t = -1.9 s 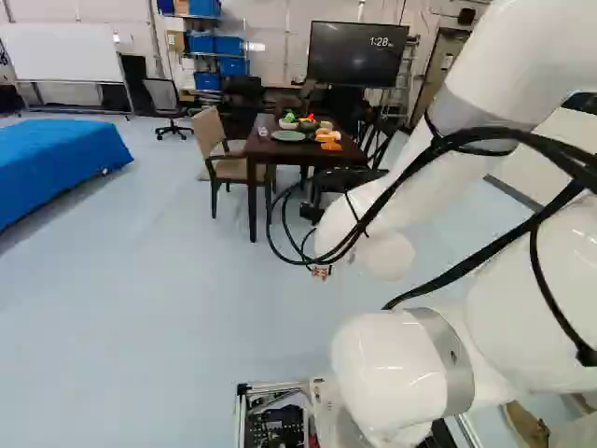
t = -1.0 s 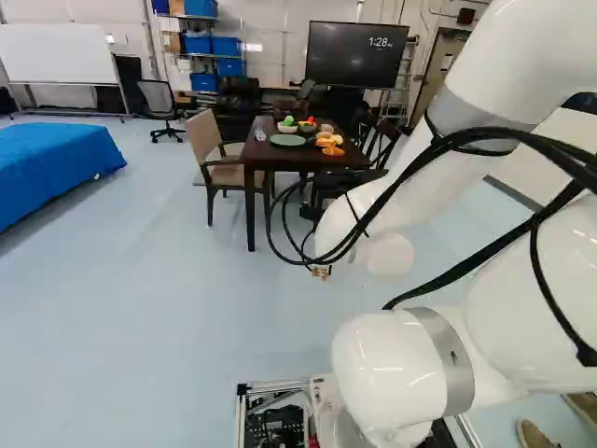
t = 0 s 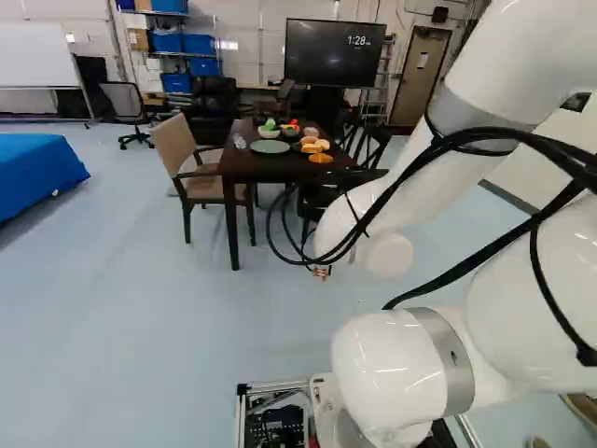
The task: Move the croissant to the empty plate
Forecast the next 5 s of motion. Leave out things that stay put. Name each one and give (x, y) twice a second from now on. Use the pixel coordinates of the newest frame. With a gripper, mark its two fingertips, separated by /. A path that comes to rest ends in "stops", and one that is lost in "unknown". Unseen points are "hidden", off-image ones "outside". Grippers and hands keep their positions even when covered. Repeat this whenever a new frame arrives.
golden croissant: (321, 158) (310, 161) (310, 167) (311, 172) (312, 177) (314, 185) stops
robot's right gripper: (308, 206)/(348, 205) (308, 206)/(348, 205) (308, 206)/(348, 205) (308, 206)/(348, 205) (308, 206)/(348, 205) (308, 206)/(348, 205) (308, 206)/(348, 205) (308, 206)/(348, 205) (307, 191)/(346, 191) (306, 175)/(344, 175) (306, 166)/(343, 167)

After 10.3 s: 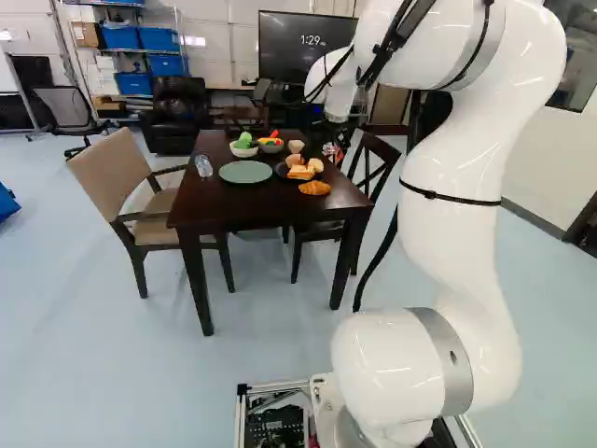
robot's right gripper: (308, 169)/(337, 162) (308, 170)/(337, 162) (311, 173)/(334, 159) (314, 175)/(330, 157) (318, 177)/(326, 156) (321, 179)/(323, 156) (321, 178)/(323, 155) (320, 177)/(322, 156) (319, 178)/(321, 158) (318, 186)/(319, 167) (318, 192)/(319, 174)

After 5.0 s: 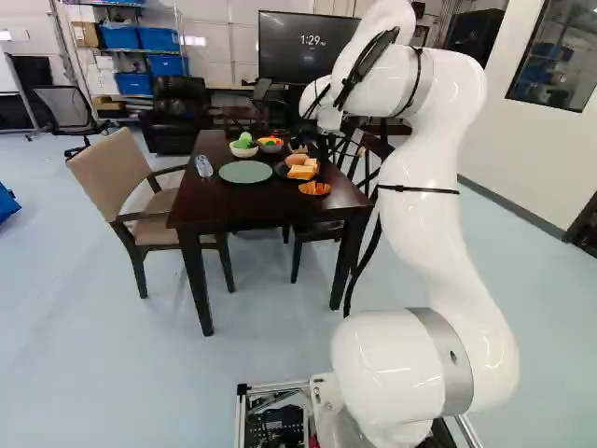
robot's right gripper: (318, 192)/(319, 174) (318, 192)/(319, 174) (317, 195)/(318, 177) (317, 198)/(318, 181) (317, 198)/(318, 181) (317, 196)/(318, 179) (317, 196)/(318, 182) (317, 195)/(317, 185) (317, 195)/(317, 187) (318, 189)/(318, 182) (318, 181)/(319, 173)

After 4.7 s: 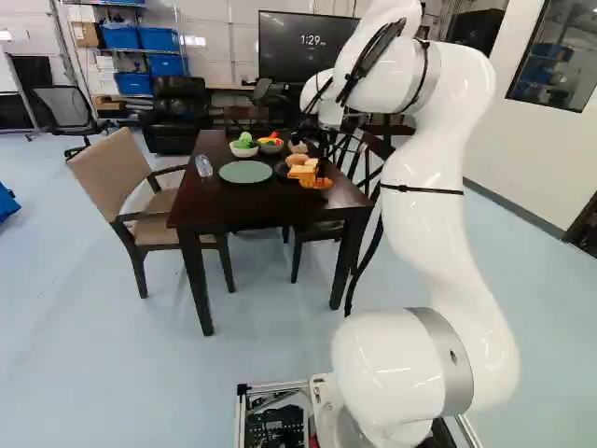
golden croissant: (316, 183) (317, 175) (312, 165) (305, 154) (292, 150) (284, 147) stops
robot's right gripper: (318, 186)/(318, 178) (319, 178)/(320, 170) (318, 170)/(319, 161) (307, 158)/(307, 149) (293, 155)/(293, 146) (286, 153)/(286, 143) stops

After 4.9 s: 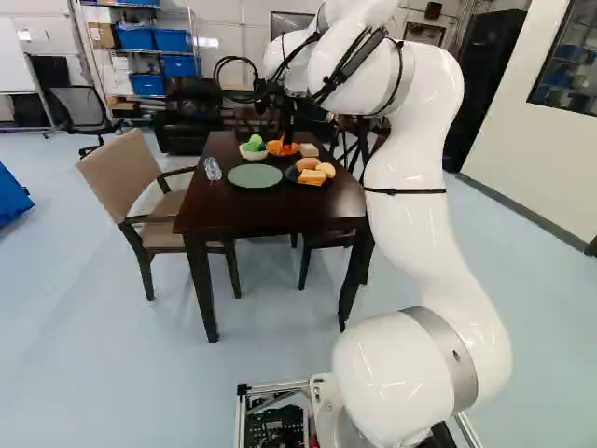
golden croissant: (283, 147) (283, 147) (283, 147) (283, 147) (283, 147) (283, 147) (283, 147) (282, 148) (282, 150) (281, 153) (281, 160)
robot's right gripper: (285, 153)/(285, 143) (285, 153)/(285, 143) (285, 153)/(285, 143) (285, 153)/(285, 143) (285, 153)/(285, 143) (285, 153)/(285, 143) (285, 153)/(285, 143) (284, 153)/(284, 143) (284, 155)/(284, 146) (284, 157)/(284, 147) (284, 165)/(284, 156)

